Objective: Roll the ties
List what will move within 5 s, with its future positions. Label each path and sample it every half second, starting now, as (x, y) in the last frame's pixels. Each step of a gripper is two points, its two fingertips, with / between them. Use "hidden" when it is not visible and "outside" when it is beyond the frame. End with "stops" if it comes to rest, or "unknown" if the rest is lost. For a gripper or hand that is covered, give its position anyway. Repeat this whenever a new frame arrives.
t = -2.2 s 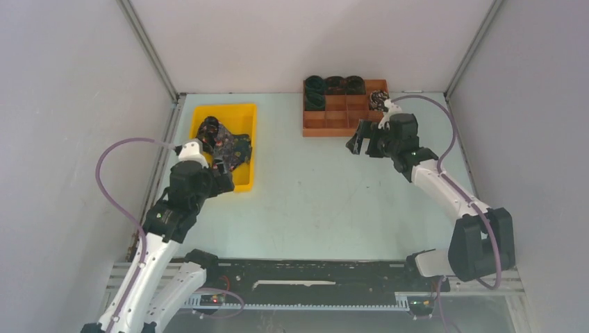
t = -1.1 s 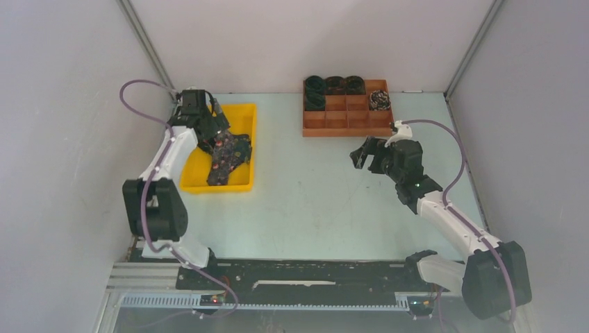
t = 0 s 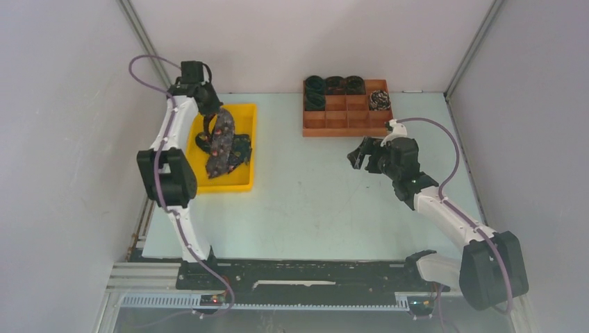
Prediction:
dark red floral tie: (220, 142) (249, 117) (303, 125) (326, 153) (335, 176) (343, 176) stops
robot's left gripper: (220, 110)/(220, 110) (251, 82)/(251, 82) (300, 92)/(300, 92) (331, 113)/(331, 113) (350, 157)/(350, 157) (344, 157)/(358, 144) (298, 171)/(320, 168) (280, 199)/(306, 200) (296, 205)/(322, 209) (305, 213)/(329, 221) (318, 220)/(319, 220)
robot's right gripper: (349, 155)/(368, 157) (365, 142)/(387, 144) (395, 142)/(421, 147) (416, 146)/(444, 154) (405, 153)/(434, 162) (383, 164)/(410, 170) (376, 175)/(404, 182) (378, 181)/(404, 189) (377, 185)/(403, 193) stops

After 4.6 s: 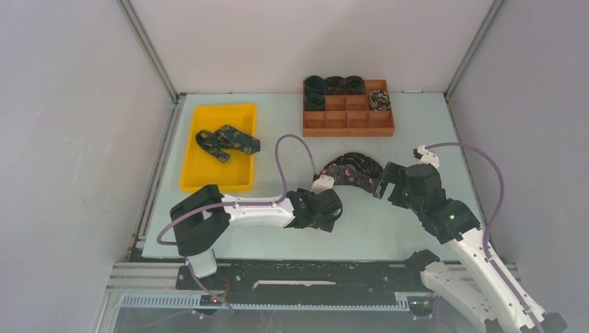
robot's left gripper: (305, 215)/(328, 222) (319, 221)/(319, 221) (306, 225)/(306, 225) (285, 228)/(285, 228) (288, 227)/(288, 227) stops
robot's right gripper: (374, 185)/(401, 193) (372, 186)/(399, 193) (360, 190)/(386, 195) (334, 196)/(360, 200) (313, 177)/(339, 181) (329, 176)/(344, 181) (342, 176)/(342, 176) (360, 181)/(360, 181) (339, 179)/(359, 183) (331, 177)/(351, 180) (338, 180)/(351, 182)

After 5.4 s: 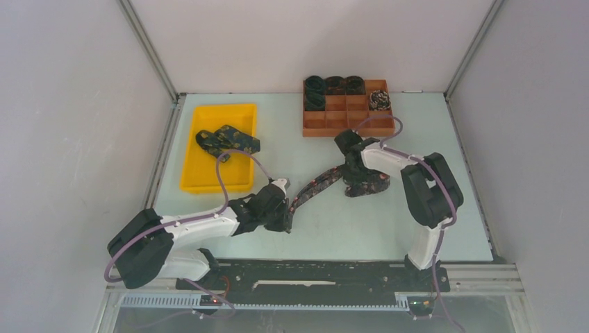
dark red floral tie: (349, 178) (361, 171) (366, 172) (366, 172) (365, 174) (364, 175) (363, 176) (362, 175) stops
robot's left gripper: (290, 225)/(290, 225) (289, 226)/(289, 226) (288, 227)/(288, 227) (290, 226)/(290, 226) (290, 226)/(290, 226) (290, 227)/(290, 227) (284, 225)/(284, 225) (277, 220)/(277, 220) (275, 218)/(275, 218) (270, 215)/(270, 215) (248, 213)/(261, 202)
robot's right gripper: (354, 185)/(354, 185) (394, 180)/(394, 180) (394, 165)/(408, 170) (360, 190)/(375, 192) (358, 179)/(372, 180) (385, 183)/(385, 183) (400, 185)/(400, 185) (412, 179)/(412, 179) (407, 160)/(413, 162) (407, 159)/(413, 161) (408, 155)/(421, 159)

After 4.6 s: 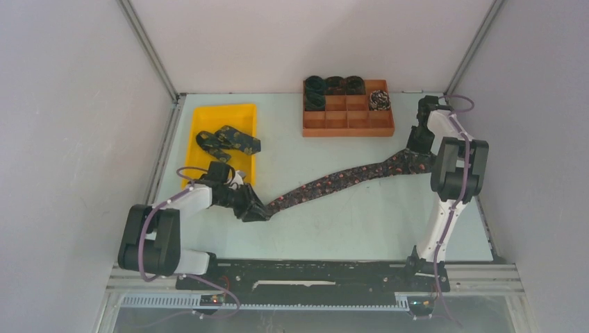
robot's left gripper: (266, 218)/(270, 213) (244, 203)/(257, 195) (275, 174)/(281, 173) (292, 168)/(296, 167) (295, 182)/(298, 182) (300, 187)/(302, 186) (293, 188)/(296, 188) (310, 161)/(314, 161) (324, 172)/(327, 172) (328, 179)/(330, 179) (318, 172)/(323, 173)
robot's right gripper: (409, 161)/(416, 163) (398, 163)/(409, 166) (348, 195)/(352, 195) (330, 196)/(331, 196) (326, 189)/(326, 189) (325, 183)/(326, 183) (333, 178)/(333, 178) (355, 185)/(355, 185) (350, 185)/(351, 185) (347, 178)/(347, 178) (371, 164)/(371, 164)

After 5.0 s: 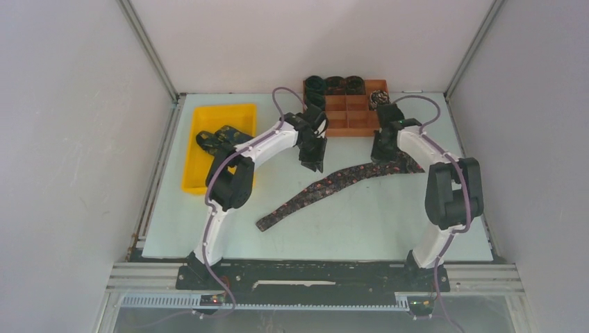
robot's left gripper: (317, 171)/(322, 171) (326, 176)/(330, 177) (317, 194)/(320, 194) (313, 195)/(316, 195) (307, 193)/(310, 193) (297, 190)/(302, 191) (286, 202)/(291, 203) (281, 202)/(285, 203) (282, 197)/(286, 197) stops
robot's right gripper: (375, 164)/(375, 164) (401, 172)/(401, 172) (410, 168)/(410, 168) (430, 152)/(431, 153) (419, 156)/(419, 156) (399, 144)/(399, 144) (397, 138)/(398, 138) (406, 146)/(408, 147) (402, 158)/(403, 158) (400, 149)/(401, 150) (401, 145)/(410, 150)

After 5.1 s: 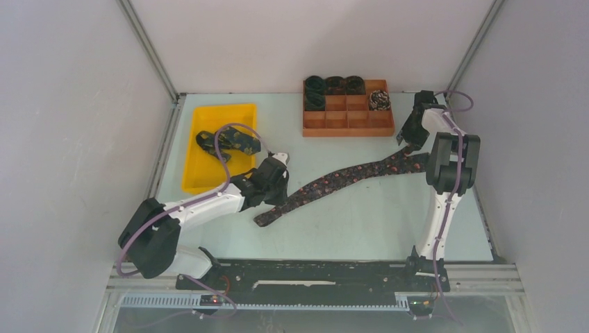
dark red floral tie: (359, 172) (359, 172) (359, 172) (358, 172) (357, 173) (356, 173) (355, 173) (353, 174) (352, 178) (352, 187) (352, 190)
robot's left gripper: (282, 198)/(286, 198) (282, 198)/(286, 199) (282, 198)/(286, 199) (282, 198)/(286, 199) (283, 196)/(287, 197) (282, 198)/(286, 198) (294, 183)/(299, 183) (305, 180)/(309, 180) (309, 189)/(313, 189) (302, 206)/(311, 207) (286, 195)/(294, 196)
robot's right gripper: (401, 145)/(411, 150) (409, 141)/(419, 147) (412, 142)/(420, 146) (413, 146)/(413, 146) (413, 151)/(413, 151) (412, 162)/(413, 162) (406, 162)/(420, 167) (386, 180)/(401, 183) (383, 188)/(393, 190) (368, 203)/(375, 204) (342, 218)/(345, 218)

